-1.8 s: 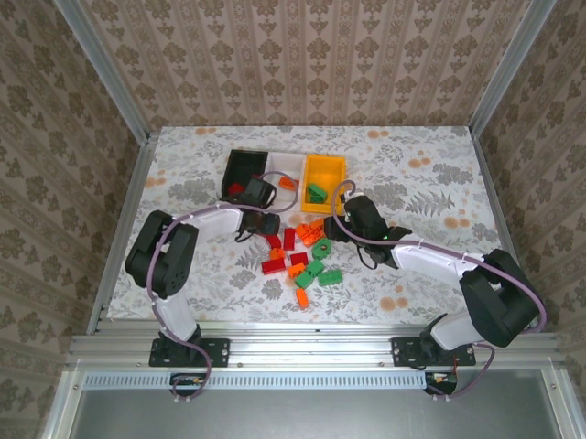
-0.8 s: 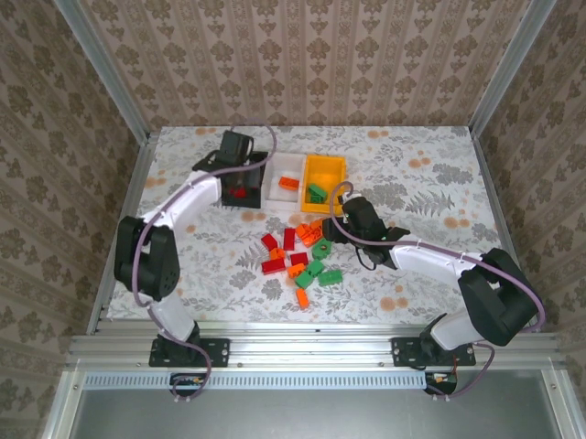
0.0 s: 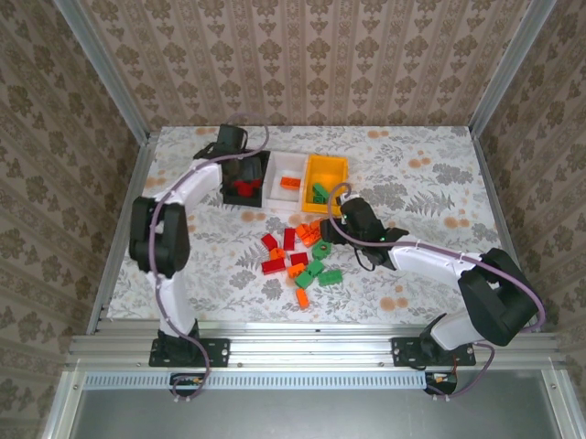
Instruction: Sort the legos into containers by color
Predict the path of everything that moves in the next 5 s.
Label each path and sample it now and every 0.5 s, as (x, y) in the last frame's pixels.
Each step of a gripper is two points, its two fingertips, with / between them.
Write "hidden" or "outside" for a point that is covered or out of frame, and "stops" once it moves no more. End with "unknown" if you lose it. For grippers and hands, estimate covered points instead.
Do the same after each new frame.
square green brick: (315, 268) hidden hidden hidden hidden hidden hidden hidden (331, 179) stops
robot's left gripper: (230, 172)/(253, 170) (219, 241)/(246, 233) (219, 254)/(239, 244) (220, 262)/(240, 250) (224, 259)/(244, 247) (226, 254)/(247, 242) (233, 250)/(254, 238) (249, 241)/(270, 230) (253, 244)/(275, 234) (252, 241)/(279, 227) (257, 246)/(280, 230)
robot's right gripper: (324, 225)/(342, 223) (315, 258)/(333, 254) (307, 264)/(323, 258) (322, 261)/(338, 256) (324, 263)/(341, 258) (328, 262)/(341, 259) (331, 252)/(345, 249) (314, 187)/(328, 185) (320, 170)/(337, 168) (321, 206)/(339, 201) (334, 216)/(352, 214)

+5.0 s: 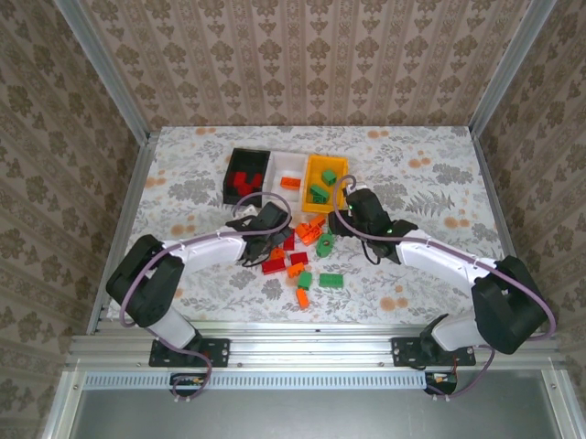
robot's left gripper: (257, 247)/(280, 230) (253, 250)/(276, 234) (259, 245)/(276, 234) (263, 242)/(275, 236) (264, 240)/(272, 236) (223, 180)/(231, 176) (239, 160)/(251, 156) (244, 174)/(262, 171) (276, 235)/(295, 237) (281, 239)/(297, 241) (282, 238)/(288, 239)

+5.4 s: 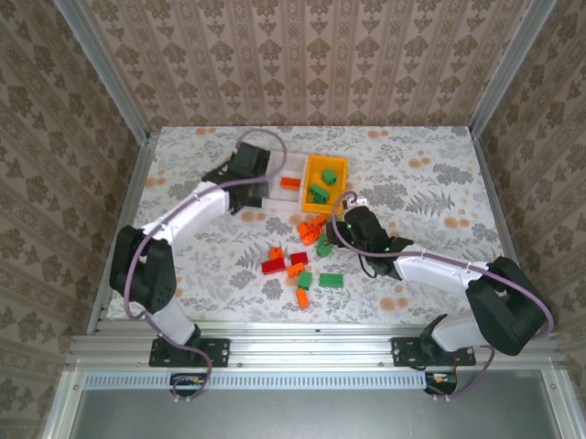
robot's left gripper: (252, 185)/(257, 185) (243, 173)/(253, 173) (237, 174)/(260, 172) (258, 241)/(280, 238) (253, 240)/(274, 236) (251, 243)/(272, 240) (244, 241)/(266, 237) (244, 243)/(266, 239) (247, 254)/(270, 246) stops
robot's right gripper: (332, 225)/(350, 223) (331, 225)/(349, 222) (320, 231)/(340, 227) (313, 242)/(336, 237) (320, 243)/(342, 238) (327, 240)/(344, 237) (328, 241)/(345, 238) (337, 241)/(350, 239) (322, 181)/(336, 179) (317, 174)/(336, 171) (321, 242)/(342, 234)

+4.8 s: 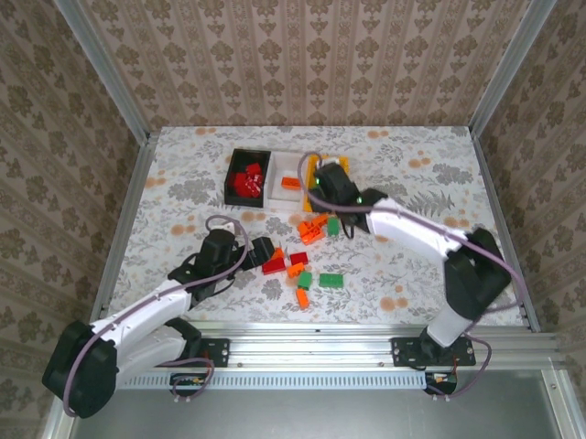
long green brick: (331, 280) hidden hidden hidden hidden hidden hidden (315, 178) stops
robot's right gripper: (317, 195)/(337, 190) (334, 288)/(356, 277) (330, 282)/(353, 270) (332, 264)/(347, 259) (334, 260)/(343, 257) (325, 221)/(334, 219) (315, 174)/(324, 172) (317, 183)/(334, 179) (325, 221)/(343, 217) (322, 220)/(338, 218) (331, 221)/(346, 221)

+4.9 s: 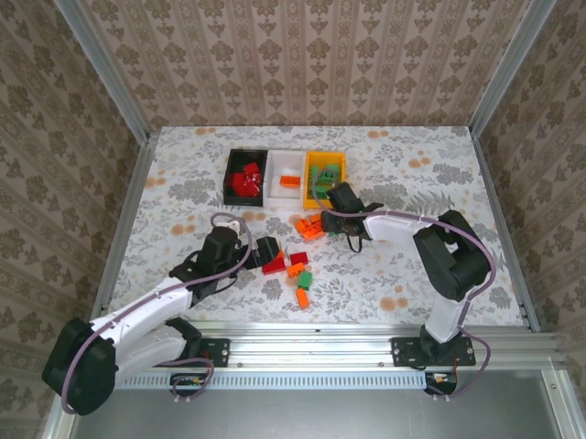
small green brick: (333, 227) hidden hidden hidden hidden (325, 184) stops
long orange brick: (313, 232) (322, 229) (327, 230) stops
robot's left gripper: (250, 252)/(275, 245) (250, 253)/(275, 245) (252, 255)/(277, 247) (253, 257)/(278, 250) (251, 256)/(277, 249) (258, 247)/(282, 247) (265, 254)/(282, 252) (267, 254)/(278, 252) (276, 240)/(287, 239) (278, 187)/(289, 186) (275, 178)/(294, 177)
robot's right gripper: (328, 221)/(343, 219) (333, 223)/(348, 223) (342, 228)/(351, 227) (323, 182)/(333, 181) (317, 173)/(333, 171) (336, 201)/(353, 200) (341, 214)/(359, 213) (341, 213)/(359, 212) (341, 215)/(359, 213) stops

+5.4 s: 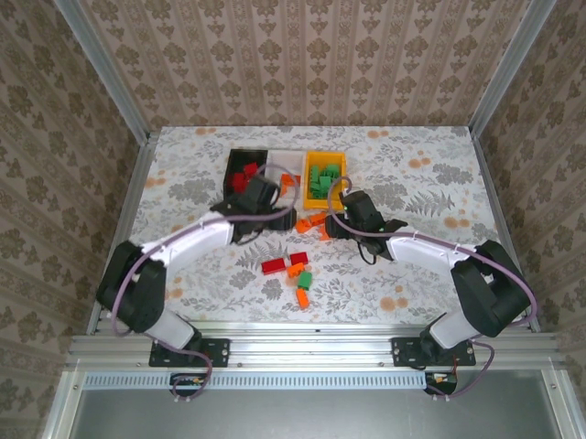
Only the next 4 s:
long orange brick: (327, 230) hidden hidden hidden hidden (289, 170) stops
robot's left gripper: (269, 214)/(290, 216) (251, 244)/(274, 246) (243, 247)/(266, 248) (237, 256)/(262, 252) (232, 257)/(261, 251) (236, 259)/(265, 252) stops
robot's right gripper: (331, 222)/(349, 219) (317, 231)/(332, 228) (324, 227)/(330, 225) (293, 182)/(300, 180) (284, 174)/(301, 170) (306, 217)/(327, 213) (310, 214)/(332, 217) (313, 213)/(333, 217) (321, 218)/(330, 219)

